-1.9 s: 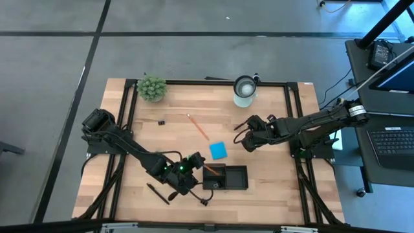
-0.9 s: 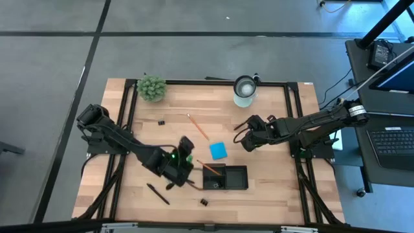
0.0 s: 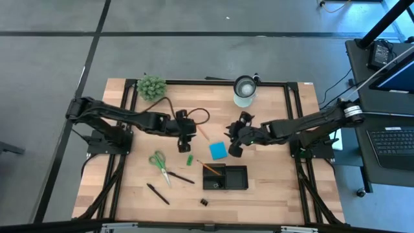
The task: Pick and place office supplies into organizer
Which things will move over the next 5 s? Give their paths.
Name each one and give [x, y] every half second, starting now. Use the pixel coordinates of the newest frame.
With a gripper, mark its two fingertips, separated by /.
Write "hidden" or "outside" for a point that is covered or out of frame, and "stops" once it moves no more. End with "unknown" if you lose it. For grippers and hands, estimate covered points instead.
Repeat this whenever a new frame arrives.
robot's left gripper: [195, 129]/[196, 134] [193, 127]/[194, 133] [191, 126]/[192, 131] [191, 126]/[192, 131] [190, 126]/[191, 131] [189, 126]/[190, 131] [188, 125]/[188, 130] [188, 124]/[188, 129] [188, 123]/[188, 128] [187, 121]/[186, 128] [184, 122]/[183, 127]
robot's right gripper: [224, 134]/[226, 129] [215, 138]/[216, 133] [208, 134]/[210, 130] [207, 134]/[209, 130] [208, 141]/[210, 137] [208, 138]/[210, 134] [208, 140]/[210, 137] [209, 141]/[210, 138] stops

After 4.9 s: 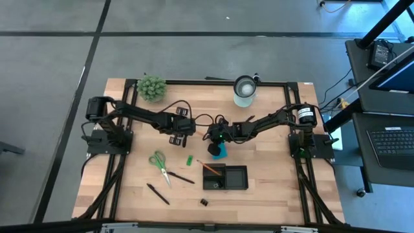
orange pencil: [195, 131] [195, 131] [195, 130] [197, 129] [203, 130] [207, 134] [206, 145] [208, 151] [210, 157] [211, 162] [211, 163]
robot's left gripper: [185, 122]/[183, 128] [183, 123]/[182, 125] [181, 125]/[181, 126] [179, 118]/[179, 119] [185, 108]/[185, 108] [195, 119]/[195, 119] [198, 132]/[197, 132] [200, 145]/[200, 145] [203, 149]/[203, 149] stops
robot's right gripper: [210, 140]/[211, 140] [210, 140]/[210, 140] [208, 140]/[209, 139] [216, 139]/[219, 132] [241, 126]/[245, 119] [237, 125]/[242, 117] [234, 124]/[239, 117] stops

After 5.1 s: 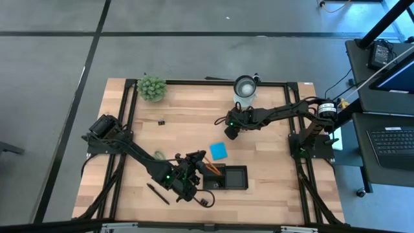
orange pencil: [211, 164] [211, 165] [212, 166] [210, 167] [209, 168] [207, 173] stops
robot's left gripper: [205, 151]/[205, 151] [206, 151]/[205, 151] [210, 154]/[208, 153] [211, 155]/[208, 154] [211, 155]/[207, 155] [207, 154]/[205, 156] [194, 154]/[194, 159] [186, 161]/[186, 167] [185, 157]/[187, 161] [183, 161]/[184, 164] [182, 173]/[182, 177]

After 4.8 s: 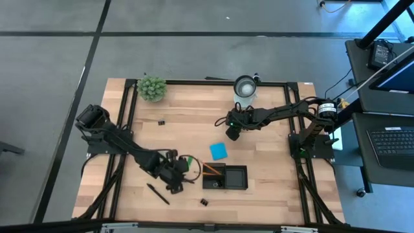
black pen: [181, 177] [181, 177] [181, 177] [181, 175] [182, 173] [182, 172] [182, 173] [182, 174] [182, 173] [183, 169] [185, 161]
robot's left gripper: [185, 172]/[185, 175] [181, 176]/[180, 179] [173, 174]/[172, 177] [174, 170]/[173, 174] [176, 167]/[175, 170] [175, 167]/[174, 172] [174, 168]/[172, 174] [174, 168]/[173, 171] [174, 169]/[174, 170] [174, 167]/[173, 168] [174, 155]/[174, 156]

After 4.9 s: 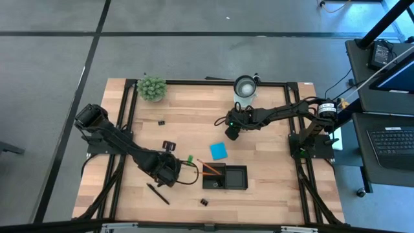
black pen: [183, 162] [191, 153] [201, 154] [207, 152] [208, 155] [212, 163] [213, 161] [213, 162] [213, 162] [213, 164] [213, 166]
robot's left gripper: [174, 159]/[173, 160] [180, 147]/[180, 148] [193, 147]/[193, 148] [201, 143]/[200, 143] [205, 149]/[205, 149] [211, 157]/[210, 157] [212, 155]/[211, 155] [213, 155]/[212, 155] stops

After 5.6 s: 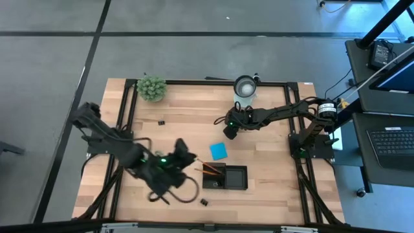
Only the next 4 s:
black pen: [158, 194] [158, 194] [158, 194] [158, 194] [158, 194] [160, 193] [164, 190] [169, 186] [176, 176]
robot's left gripper: [195, 155]/[193, 159] [157, 169]/[155, 172] [154, 182]/[151, 185] [154, 186]/[151, 189] [153, 185]/[150, 188] [154, 185]/[153, 186] [158, 182]/[157, 183] [164, 178]/[163, 180] [167, 165]/[166, 167]

